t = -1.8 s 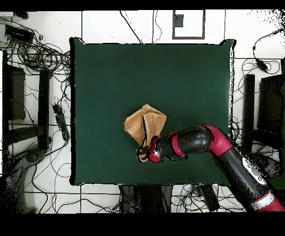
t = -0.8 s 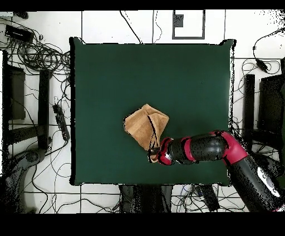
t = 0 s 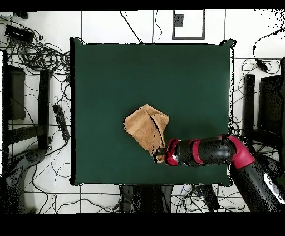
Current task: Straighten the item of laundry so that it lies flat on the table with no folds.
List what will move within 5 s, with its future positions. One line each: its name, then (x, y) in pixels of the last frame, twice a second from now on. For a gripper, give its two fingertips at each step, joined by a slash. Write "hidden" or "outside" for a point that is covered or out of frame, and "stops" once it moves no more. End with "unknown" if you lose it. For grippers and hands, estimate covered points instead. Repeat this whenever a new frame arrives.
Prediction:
tan towel: (148, 130) (149, 131) (155, 134) (161, 135) (163, 136) (165, 138) (169, 139) (173, 141) (178, 143) (180, 145) (181, 145)
gripper: (156, 153)/(156, 153) (163, 156)/(163, 155) (168, 160)/(168, 160) (174, 163)/(174, 162) (178, 166)/(178, 166) (181, 166)/(181, 166) (185, 167)/(186, 167) (196, 168)/(196, 168) (205, 169)/(205, 169) (208, 168)/(208, 168) (210, 168)/(210, 168)

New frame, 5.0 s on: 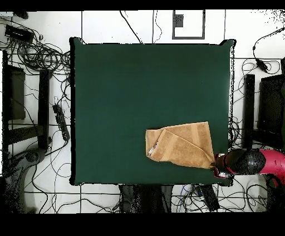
gripper: (210, 168)/(210, 168) (211, 168)/(211, 167) (213, 168)/(213, 168) (215, 168)/(215, 168) (215, 168)/(215, 168) (216, 174)/(216, 166) (218, 174)/(218, 166) (212, 173)/(213, 164) (198, 160)/(199, 151) (187, 144)/(189, 135) (174, 132)/(178, 123)

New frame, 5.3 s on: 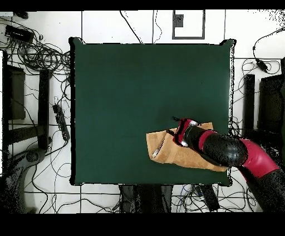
gripper: (167, 130)/(171, 121) (158, 124)/(158, 124) (150, 127)/(150, 127) (148, 131)/(148, 131) (153, 132)/(153, 132) (159, 130)/(159, 130) (159, 128)/(159, 128) (161, 129)/(161, 129) (161, 128)/(161, 128) (159, 128)/(159, 128) (160, 133)/(160, 133)

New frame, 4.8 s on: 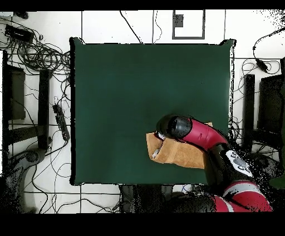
gripper: (159, 130)/(159, 130) (161, 132)/(161, 132) (164, 125)/(164, 125) (163, 125)/(163, 125) (164, 125)/(164, 125) (162, 134)/(162, 134) (162, 141)/(162, 141) stops

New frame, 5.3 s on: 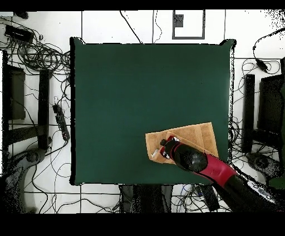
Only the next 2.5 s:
tan towel: (185, 147) (185, 147) (185, 147) (185, 147) (184, 146) (178, 141)
gripper: (160, 143)/(160, 143) (160, 143)/(160, 143) (160, 143)/(160, 143) (160, 142)/(160, 142) (159, 141)/(159, 141) (154, 136)/(154, 136)

